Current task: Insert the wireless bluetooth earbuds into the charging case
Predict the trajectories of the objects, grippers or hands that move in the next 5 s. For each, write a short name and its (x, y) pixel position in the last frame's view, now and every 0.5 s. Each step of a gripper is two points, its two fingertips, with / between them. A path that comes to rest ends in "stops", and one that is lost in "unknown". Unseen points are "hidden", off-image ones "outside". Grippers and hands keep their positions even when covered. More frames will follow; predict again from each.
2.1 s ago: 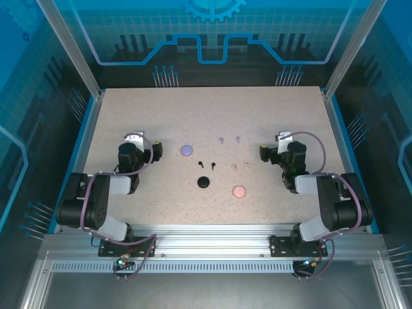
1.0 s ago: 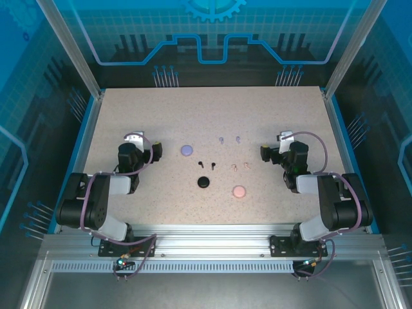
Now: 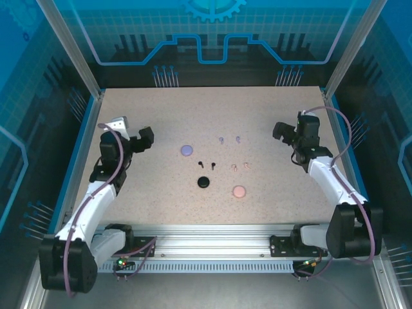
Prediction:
pink charging case: (239, 191) (239, 191) (239, 191) (239, 191) (239, 191) (239, 191) (239, 191) (239, 191) (239, 191) (237, 185) (234, 179)
robot's left gripper: (125, 134)/(147, 129) (137, 152)/(156, 143) (155, 160)/(175, 152) (159, 159)/(179, 151) (165, 162)/(186, 155) (171, 165)/(192, 159) (175, 167)/(196, 161) (177, 167)/(198, 161) (178, 166)/(198, 161) (178, 165)/(199, 159) (176, 161)/(195, 154)
robot's right gripper: (280, 127)/(302, 134) (245, 150)/(267, 150) (227, 173)/(251, 172) (225, 172)/(249, 173) (232, 180)/(255, 184) (234, 186)/(254, 192) (234, 190)/(250, 195) (232, 189)/(247, 193) (233, 189)/(246, 194) (235, 190)/(245, 193) (232, 186)/(242, 190)

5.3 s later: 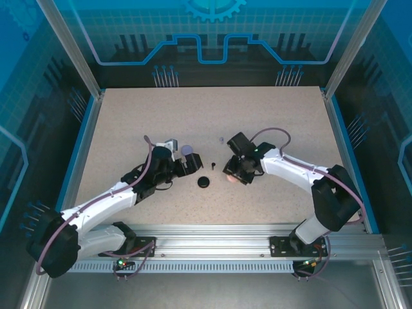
pink charging case: (233, 176) (218, 148) (208, 145) (206, 145) (206, 145) (205, 144) (207, 146) (211, 142) (214, 147) stops
robot's left gripper: (182, 164)/(199, 159) (192, 156)/(206, 152) (198, 151)/(207, 149) (200, 149)/(207, 147) (202, 147)/(206, 146) (204, 146)/(206, 146) (204, 147)/(207, 147) (208, 143)/(210, 143) (211, 148)/(212, 148) stops
robot's right gripper: (228, 173)/(237, 179) (215, 141)/(222, 149) (205, 140)/(211, 149) (203, 140)/(209, 150) (202, 140)/(208, 150) (203, 140)/(209, 149) (210, 130)/(221, 147) (227, 141)/(242, 147) (219, 149)/(230, 148) (217, 150)/(228, 149) (225, 147)/(235, 149)

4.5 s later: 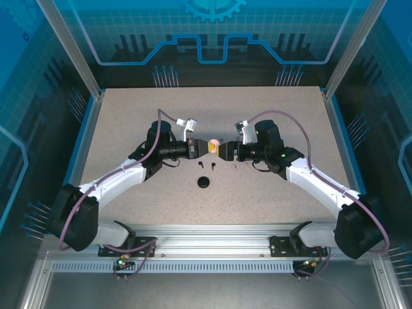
pink charging case: (214, 146) (214, 146) (214, 146) (214, 147) (214, 147) (214, 147) (216, 147) (217, 148) (218, 148) (219, 145) (222, 136)
robot's left gripper: (211, 147)/(213, 147) (211, 147)/(213, 147) (211, 147)/(213, 147) (211, 147)/(212, 147) (211, 148)/(213, 148) (212, 148)/(213, 148) (213, 147)/(215, 147) (214, 148)/(215, 148) (215, 149)/(217, 149) (212, 148)/(219, 149) (199, 132)/(210, 136)
robot's right gripper: (217, 150)/(228, 149) (225, 147)/(235, 149) (219, 142)/(230, 143) (216, 146)/(227, 147) (223, 150)/(233, 152) (226, 150)/(233, 151) (222, 152)/(227, 153) (221, 152)/(226, 152) (221, 151)/(223, 151) (222, 146)/(222, 146) (229, 137)/(229, 137)

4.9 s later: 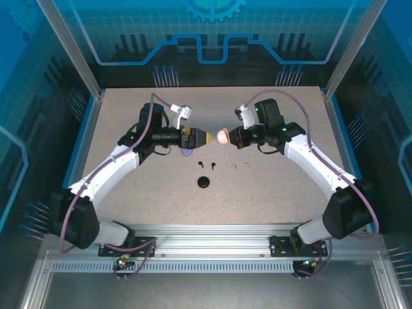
pink charging case: (223, 136) (220, 136) (217, 135) (215, 135) (214, 136) (214, 136) (214, 136) (214, 136) (214, 136) (210, 136) (200, 133)
robot's left gripper: (199, 135)/(210, 138) (206, 137)/(211, 138) (211, 141)/(215, 141) (213, 142)/(215, 142) (213, 143)/(215, 143) (211, 141)/(213, 141) (211, 140)/(214, 140) (213, 141)/(215, 141) (213, 140)/(214, 140) (210, 140)/(211, 140) (200, 138)/(202, 140)
robot's right gripper: (229, 137)/(229, 137) (225, 136)/(225, 136) (221, 134)/(221, 134) (217, 136)/(217, 136) (217, 136)/(217, 136) (217, 136)/(217, 136) (217, 136)/(217, 136) (217, 136)/(217, 136) (218, 136)/(218, 135) (231, 121)/(239, 117) (242, 130)/(252, 131)

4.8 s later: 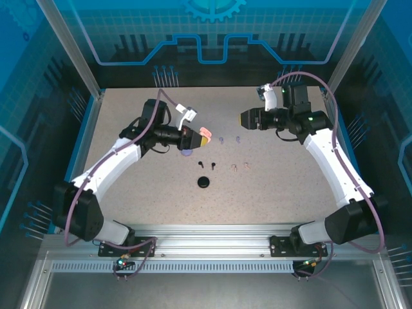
pink charging case: (205, 136) (192, 128) (180, 119) (176, 111) (173, 103) (173, 99) (173, 99) (174, 100) (177, 101) (182, 104) (194, 105)
robot's left gripper: (205, 139)/(206, 141) (192, 133)/(195, 135) (182, 122)/(185, 125) (175, 111)/(180, 114) (174, 101)/(179, 104) (174, 101)/(179, 104) (175, 101)/(179, 104) (175, 101)/(180, 104) (178, 103)/(182, 106) (184, 106)/(188, 110) (196, 107)/(200, 110)
robot's right gripper: (240, 119)/(250, 117) (233, 152)/(244, 152) (231, 163)/(241, 162) (229, 163)/(238, 162) (230, 166)/(238, 164) (230, 166)/(238, 164) (231, 166)/(237, 165) (232, 166)/(235, 166) (232, 151)/(235, 151) (229, 101)/(232, 101) (212, 87)/(214, 86)

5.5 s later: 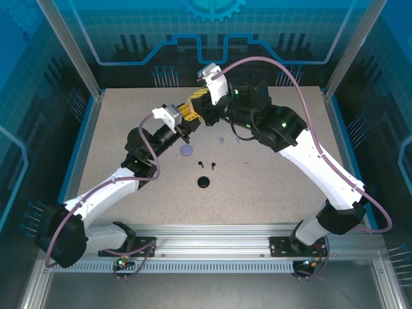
robot's right gripper: (192, 98)/(195, 96) (195, 97)/(197, 95) (197, 98)/(198, 97) (197, 99)/(198, 98) (199, 93)/(200, 93) (198, 96)/(198, 95) (199, 97)/(200, 97) (199, 99)/(199, 99) (193, 104)/(203, 98) (224, 83)/(239, 80) (241, 131)/(254, 133)

